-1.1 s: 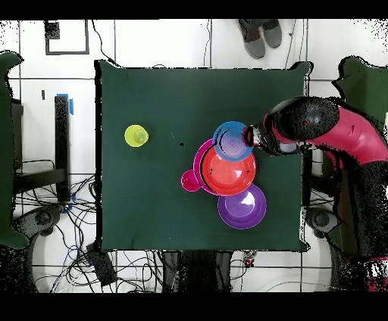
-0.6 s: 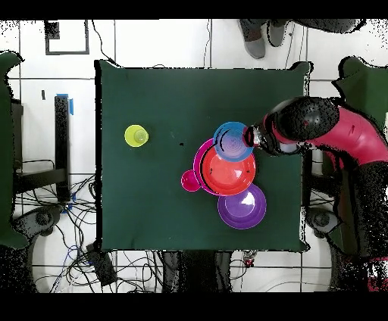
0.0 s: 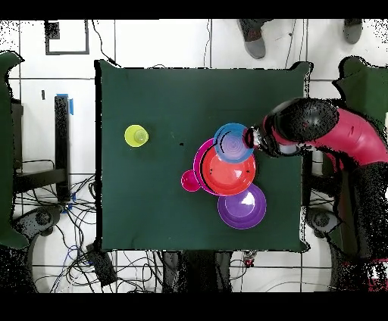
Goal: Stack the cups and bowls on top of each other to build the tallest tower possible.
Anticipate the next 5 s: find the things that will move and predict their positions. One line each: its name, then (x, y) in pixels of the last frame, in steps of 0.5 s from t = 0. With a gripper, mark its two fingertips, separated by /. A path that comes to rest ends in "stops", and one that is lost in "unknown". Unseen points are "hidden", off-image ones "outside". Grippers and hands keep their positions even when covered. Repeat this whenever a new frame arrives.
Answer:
translucent blue bowl: (234, 143) (230, 151) (228, 158) (230, 162) (232, 165) (233, 166) (230, 168) stops
gripper: (251, 144)/(251, 144) (247, 151)/(247, 151) (245, 158)/(245, 158) (247, 162)/(247, 162) (250, 165)/(250, 165) (250, 167)/(250, 167) (244, 169)/(256, 168) (243, 169)/(255, 168) (244, 165)/(256, 164) (249, 144)/(263, 145) (237, 113)/(252, 117)

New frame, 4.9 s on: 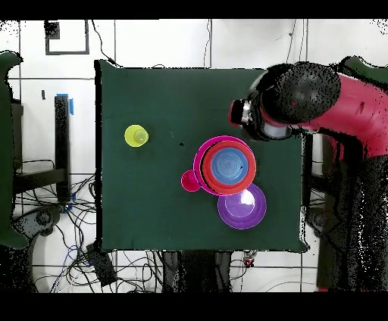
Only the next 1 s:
gripper: (242, 121)/(257, 124) (227, 103)/(241, 109) (217, 100)/(230, 105)

